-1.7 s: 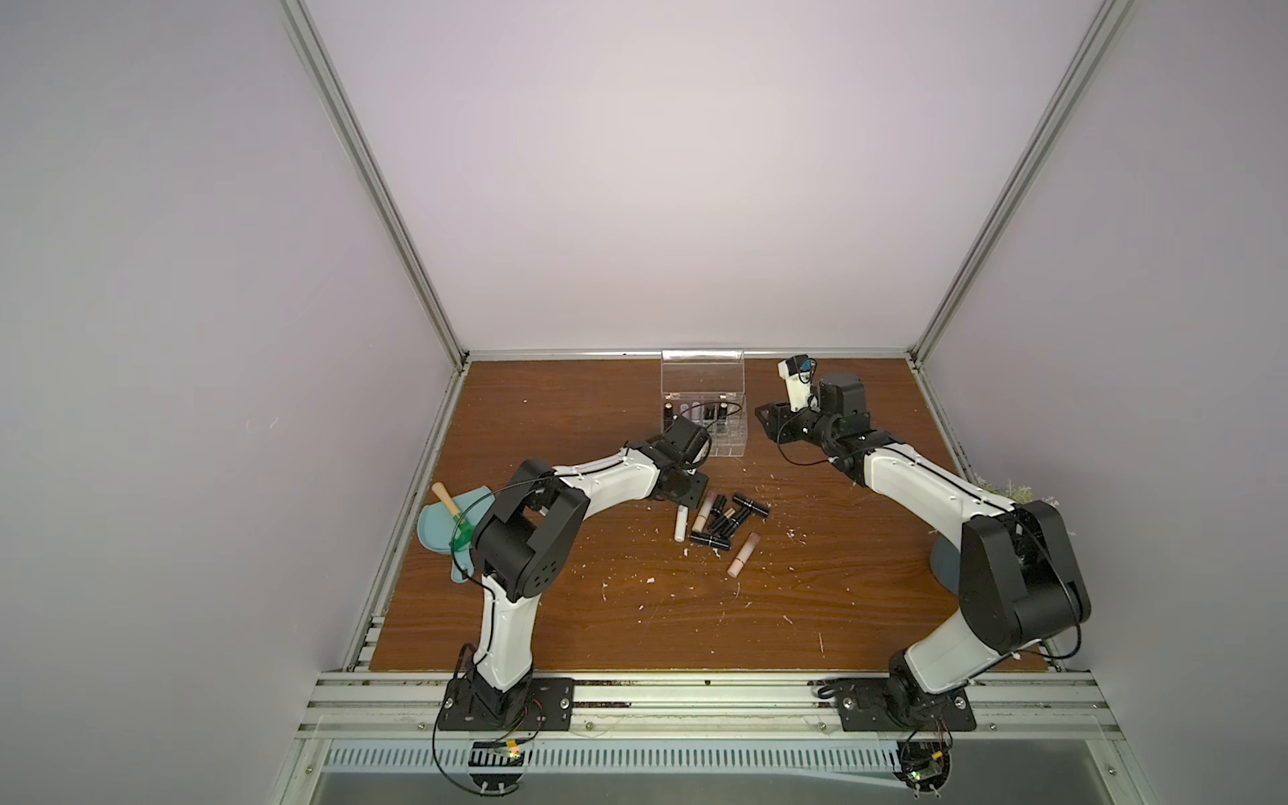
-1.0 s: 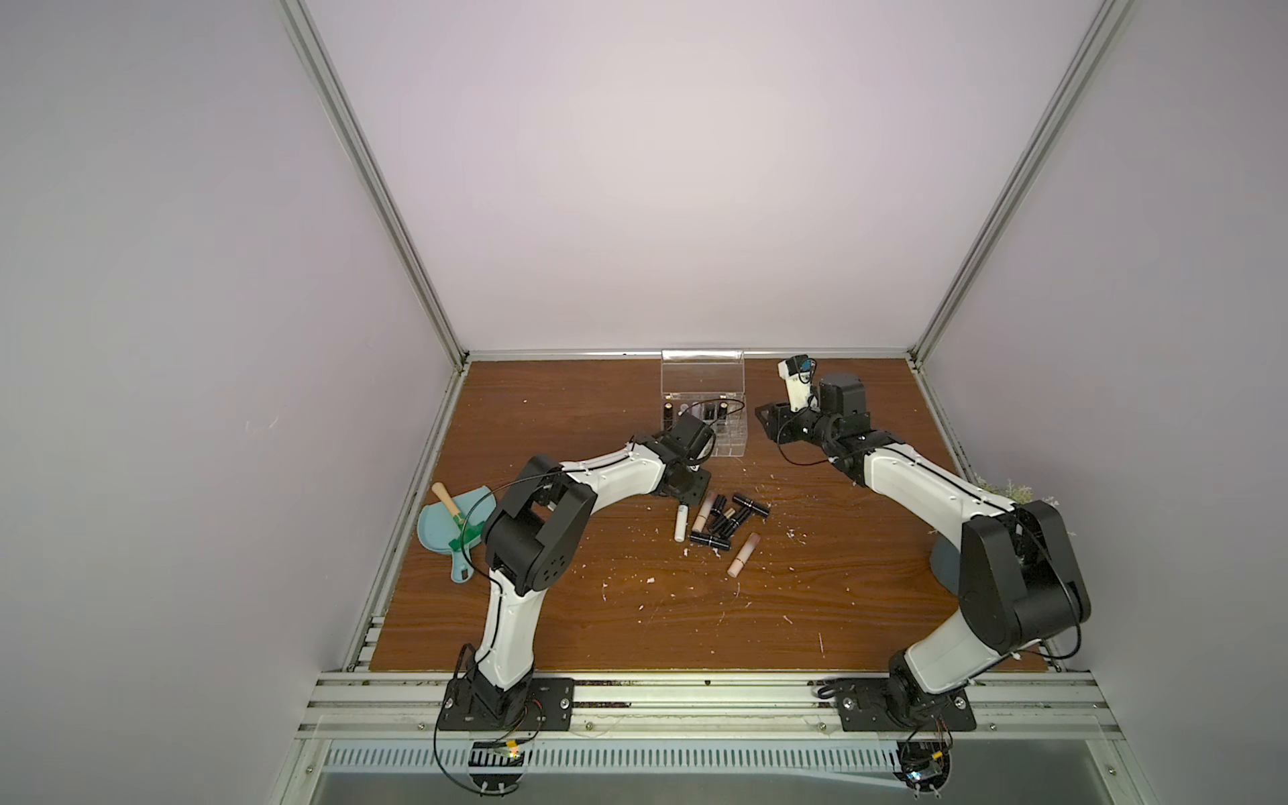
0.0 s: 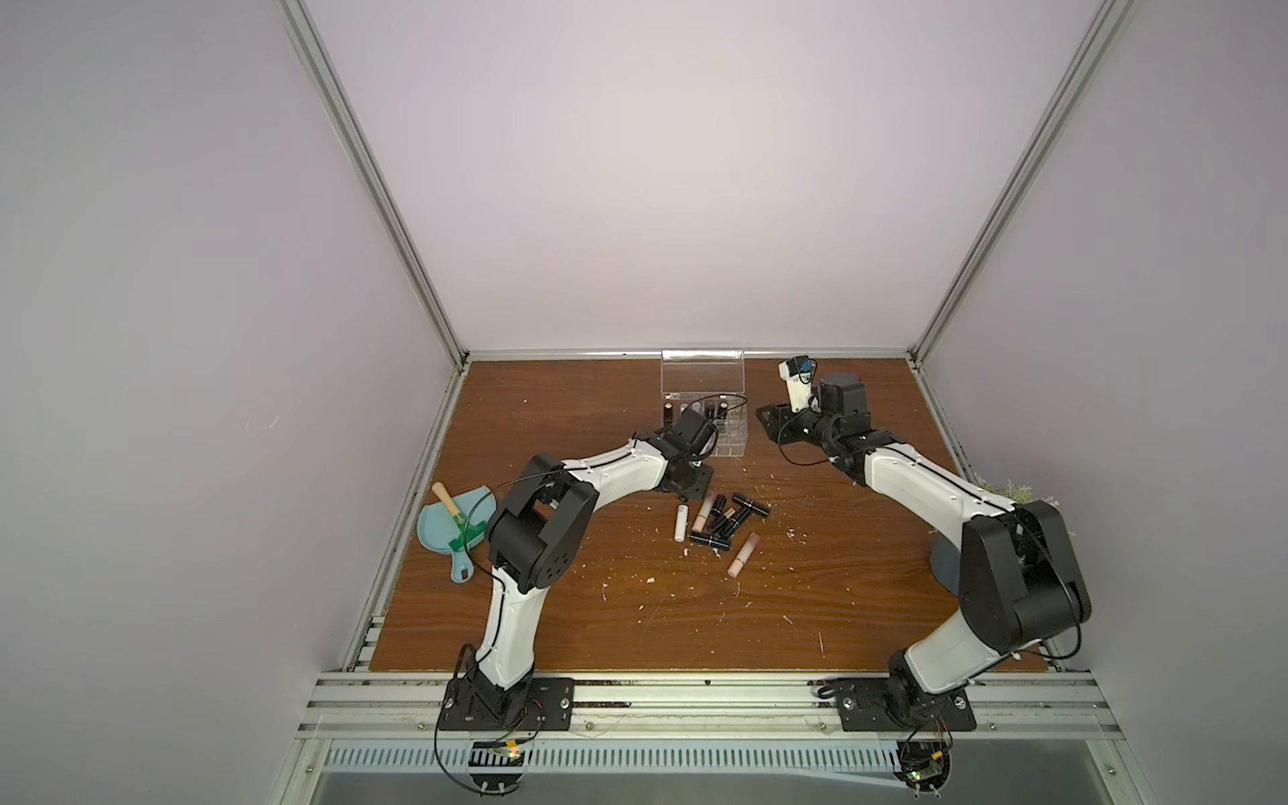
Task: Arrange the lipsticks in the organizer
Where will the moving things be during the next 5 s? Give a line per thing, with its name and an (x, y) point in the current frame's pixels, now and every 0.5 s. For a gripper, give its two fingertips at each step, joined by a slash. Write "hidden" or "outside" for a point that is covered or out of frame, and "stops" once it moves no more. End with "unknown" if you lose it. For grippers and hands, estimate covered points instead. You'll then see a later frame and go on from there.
black lipstick: hidden hidden (710, 447) (706, 427) (708, 429) (708, 429) (719, 428) (730, 427) (735, 422) (737, 415) (736, 409)
robot's left gripper: (691, 481)/(700, 484) (691, 438)/(699, 441) (708, 450)/(714, 453) (702, 437)/(707, 440) (706, 440)/(710, 443) (707, 439)/(711, 443) (690, 437)/(709, 446) (653, 440)/(679, 449) stops
robot's right gripper: (756, 411)/(772, 409) (735, 407)/(747, 400) (727, 420)/(725, 409) (716, 437)/(711, 428) (713, 432)/(709, 425) (710, 429)/(708, 426) (710, 428)/(708, 426) (729, 406)/(734, 404) (746, 393)/(753, 391) (736, 396)/(744, 394) (732, 391)/(739, 388)

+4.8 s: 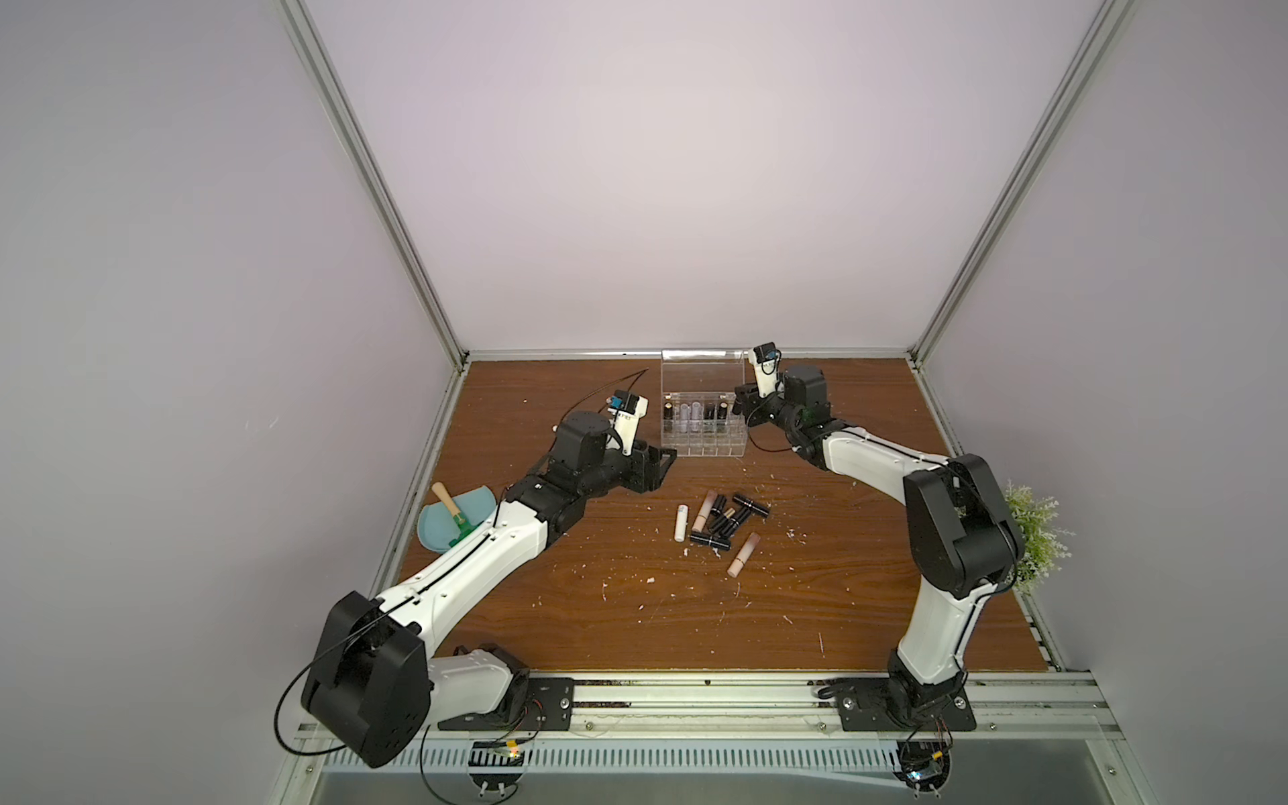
robot's left gripper: (650, 446)/(677, 455) (650, 446)/(677, 454) (650, 446)/(677, 454) (650, 446)/(677, 454) (650, 450)/(677, 458) (659, 474)/(682, 481) (657, 514)/(684, 521) (662, 525)/(689, 531) (661, 525)/(685, 531) (664, 523)/(681, 528) (668, 523)/(676, 525)
robot's right gripper: (735, 389)/(742, 387) (731, 393)/(738, 390) (732, 392)/(740, 390) (731, 392)/(738, 390) (727, 395)/(743, 390) (744, 388)/(762, 382) (762, 386)/(780, 381) stops

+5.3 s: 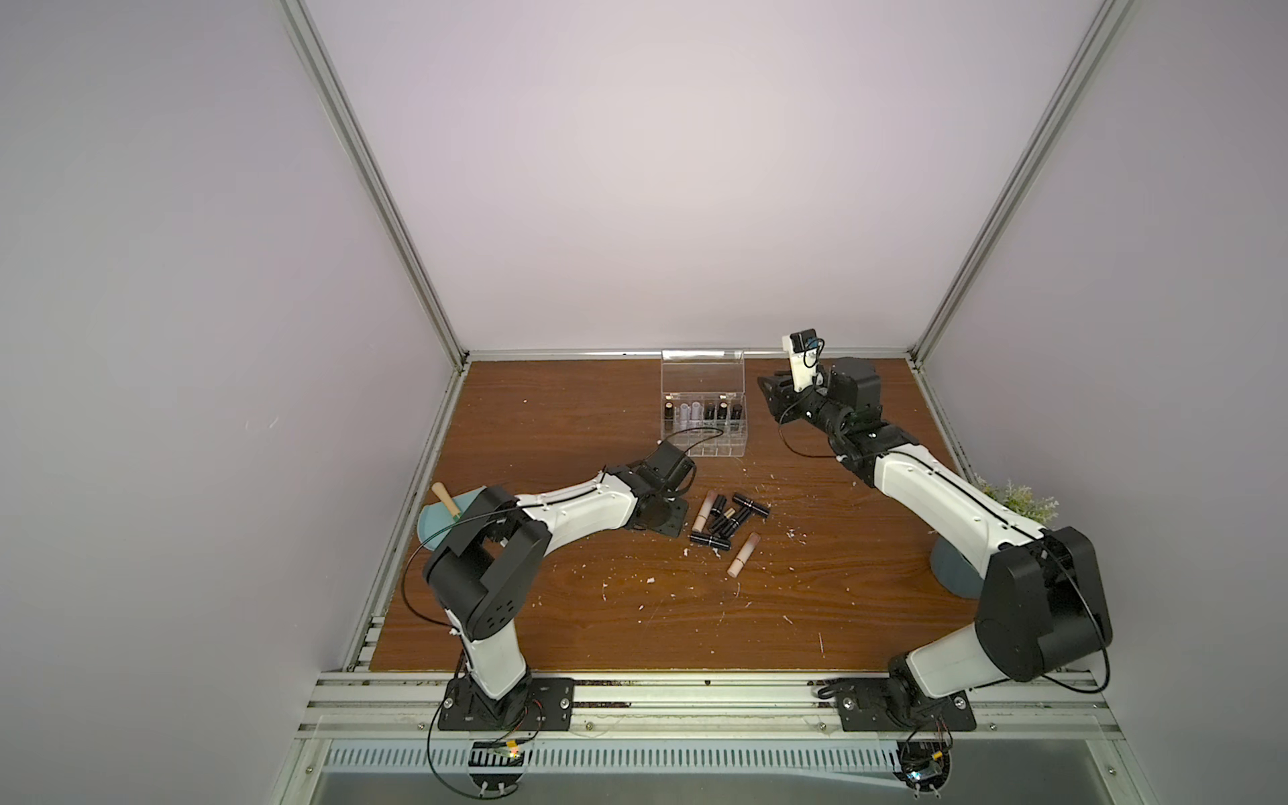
white lipstick: hidden (666, 461) (673, 457) (672, 455) (670, 451) (670, 453) (670, 454) (669, 439) (668, 424) stops
robot's left gripper: (667, 517)/(674, 519) (665, 468)/(672, 470) (674, 464)/(681, 467) (671, 462)/(677, 464) (672, 453)/(678, 456) (671, 453)/(678, 456) (639, 438)/(669, 449) (615, 435)/(644, 443) stops
robot's right gripper: (758, 379)/(774, 374) (712, 396)/(719, 392) (693, 416)/(691, 412) (679, 431)/(676, 428) (678, 435)/(674, 432) (675, 437)/(673, 435) (672, 435)/(671, 433) (673, 410)/(677, 408) stops

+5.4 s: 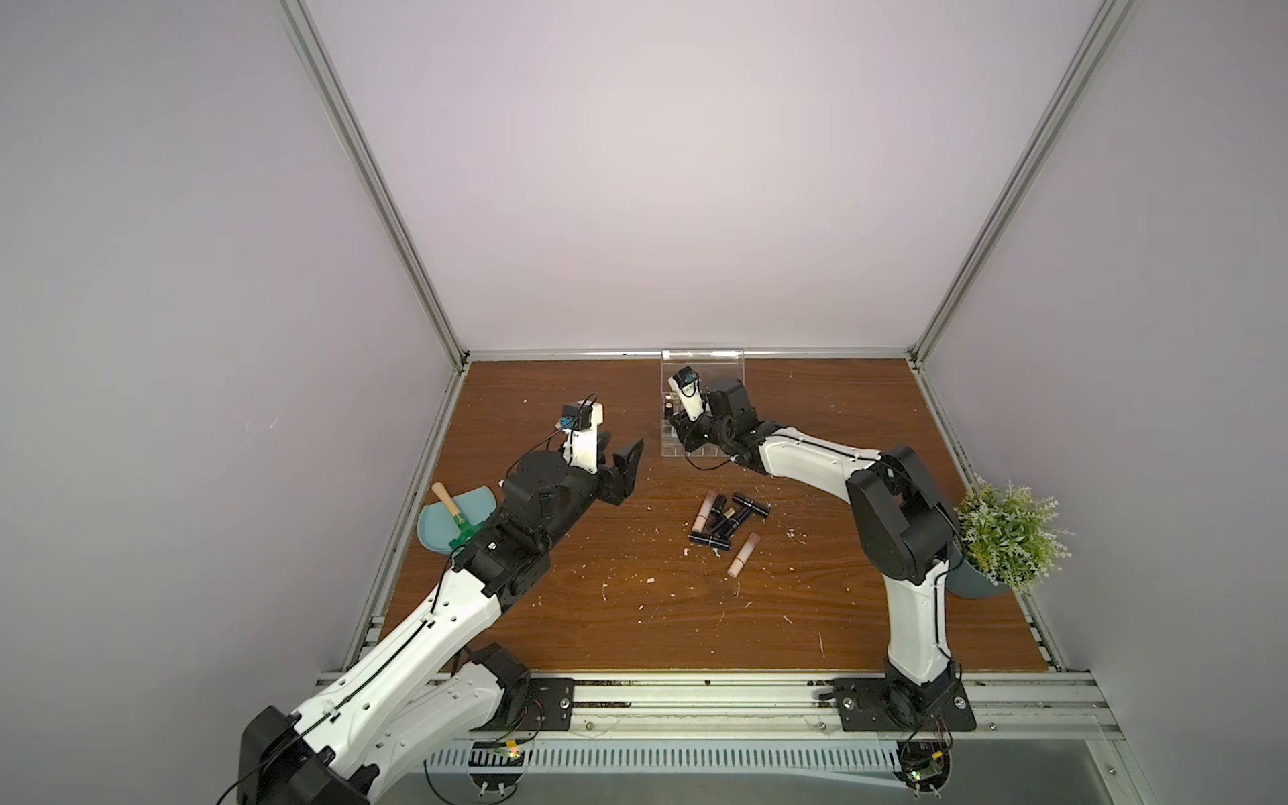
robot's left gripper: (612, 434)/(641, 442) (612, 434)/(641, 442) (612, 434)/(641, 442) (612, 434)/(641, 442) (620, 438)/(648, 445) (665, 475)/(689, 484) (669, 509)/(699, 522) (677, 507)/(705, 518) stops
robot's right gripper: (669, 419)/(676, 415) (662, 416)/(669, 412) (659, 414)/(665, 410) (658, 419)/(673, 410) (674, 423)/(691, 413) (733, 395)/(754, 386) (750, 398)/(769, 392) stops

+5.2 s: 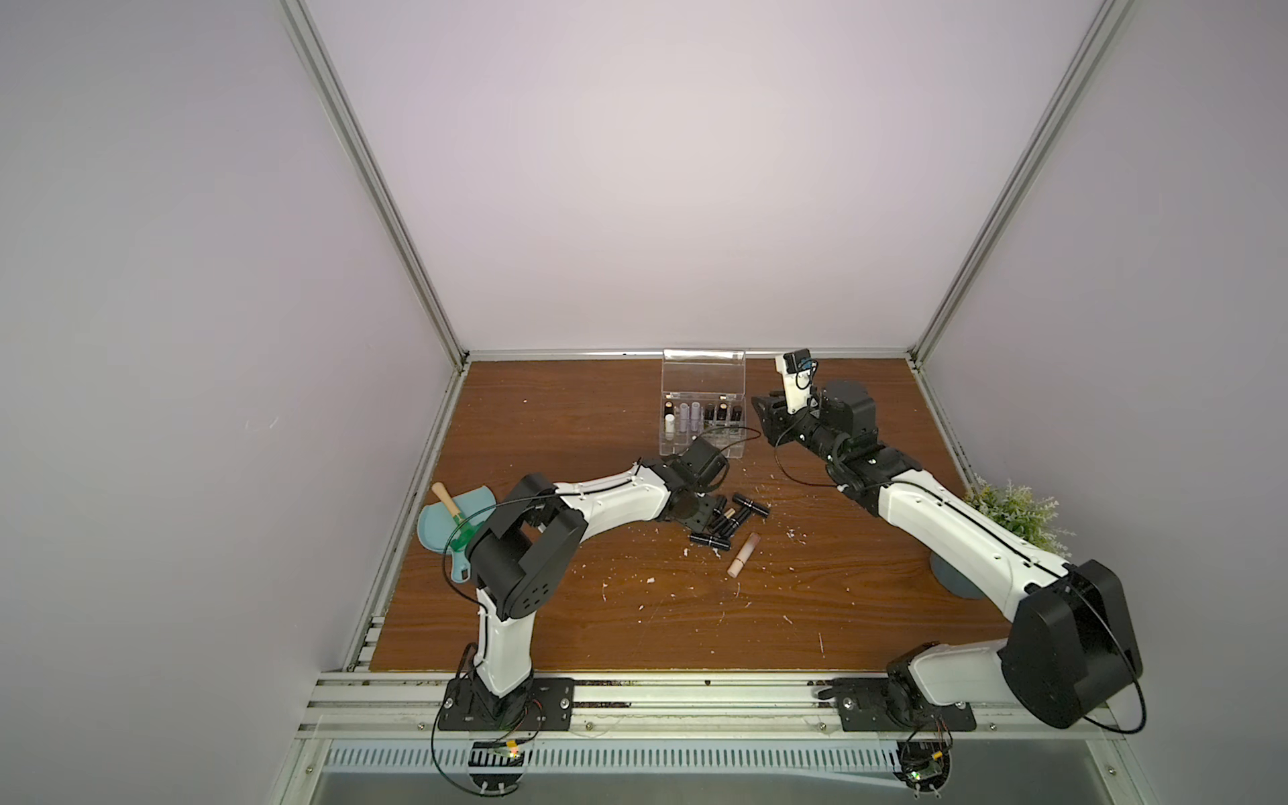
robot's left gripper: (685, 506)/(705, 516) (684, 506)/(700, 514) (678, 509)/(691, 516) (676, 508)/(684, 512) (678, 464)/(685, 467) (685, 452)/(692, 455) (693, 451)/(699, 454) (697, 452)/(703, 456) (678, 443)/(707, 459) (646, 438)/(682, 453) (635, 438)/(672, 452)
robot's right gripper: (752, 399)/(769, 394) (752, 399)/(769, 394) (752, 399)/(769, 394) (753, 399)/(769, 394) (759, 397)/(773, 394) (722, 409)/(724, 404) (709, 428)/(703, 422) (703, 421)/(700, 418) (703, 418)/(701, 416) (697, 396)/(701, 395) (666, 398)/(672, 394)

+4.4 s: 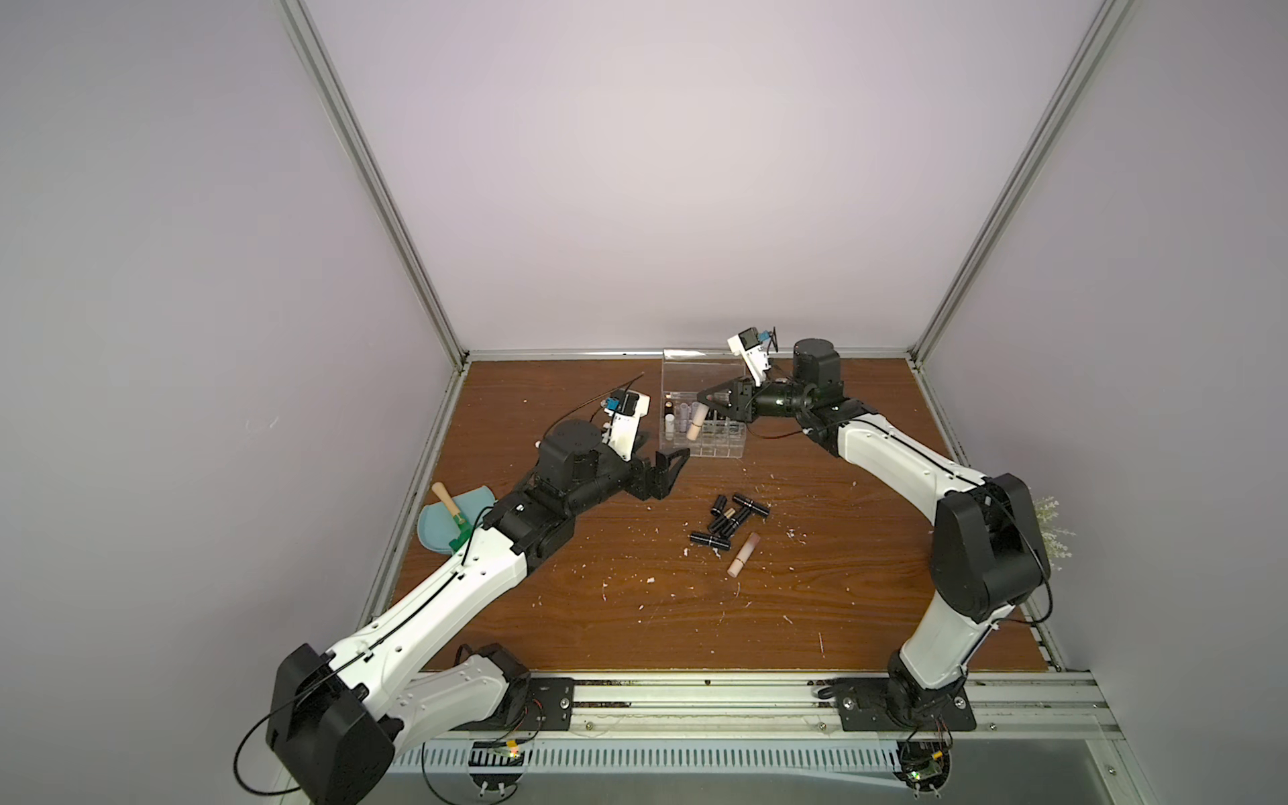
robot's left gripper: (651, 436)/(687, 452) (635, 438)/(673, 451) (633, 439)/(670, 452) (632, 442)/(670, 454) (633, 440)/(670, 453) (633, 441)/(671, 454) (642, 453)/(678, 466) (678, 504)/(709, 523) (685, 525)/(713, 550) (697, 525)/(721, 549) (699, 531)/(719, 552)
robot's right gripper: (698, 396)/(701, 395) (670, 397)/(676, 395) (679, 402)/(685, 399) (682, 397)/(688, 393) (677, 405)/(684, 402) (675, 405)/(682, 401) (675, 407)/(694, 398) (751, 371)/(773, 365) (782, 390)/(802, 387) stops

